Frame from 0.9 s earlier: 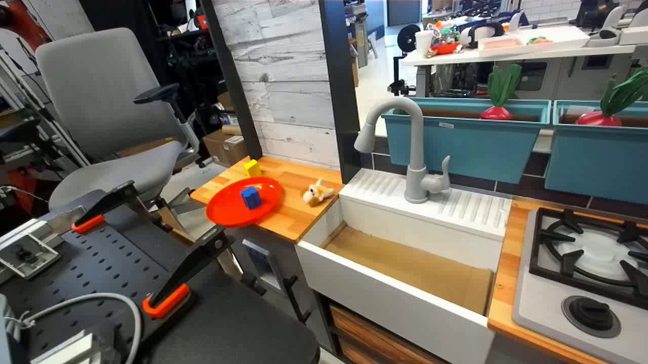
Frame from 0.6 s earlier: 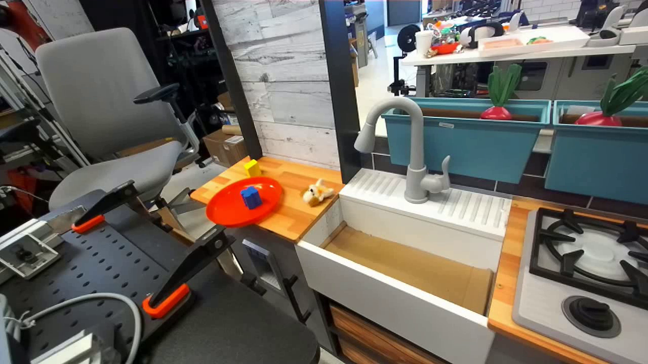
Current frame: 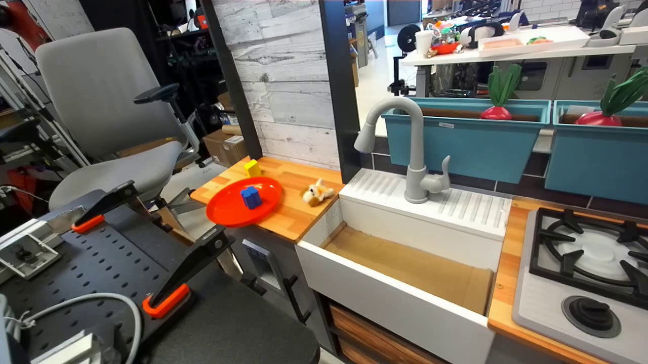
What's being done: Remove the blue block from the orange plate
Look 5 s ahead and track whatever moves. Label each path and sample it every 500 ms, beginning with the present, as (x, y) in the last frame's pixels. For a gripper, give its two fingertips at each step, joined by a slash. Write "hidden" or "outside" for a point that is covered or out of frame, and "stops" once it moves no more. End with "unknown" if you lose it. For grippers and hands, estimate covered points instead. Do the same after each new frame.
blue block: (251, 197) (251, 197) (251, 197) (251, 197) (251, 197) (251, 197) (251, 197) (265, 163) (298, 148) (303, 163) (301, 176)
gripper: outside outside (238, 67)/(196, 77) (239, 170)/(202, 165) (258, 197)/(225, 189) (258, 205)/(235, 199) (255, 202)/(241, 200) (267, 171)/(254, 169) (304, 152)/(290, 150) (305, 172)/(292, 169) (304, 184)/(291, 181)

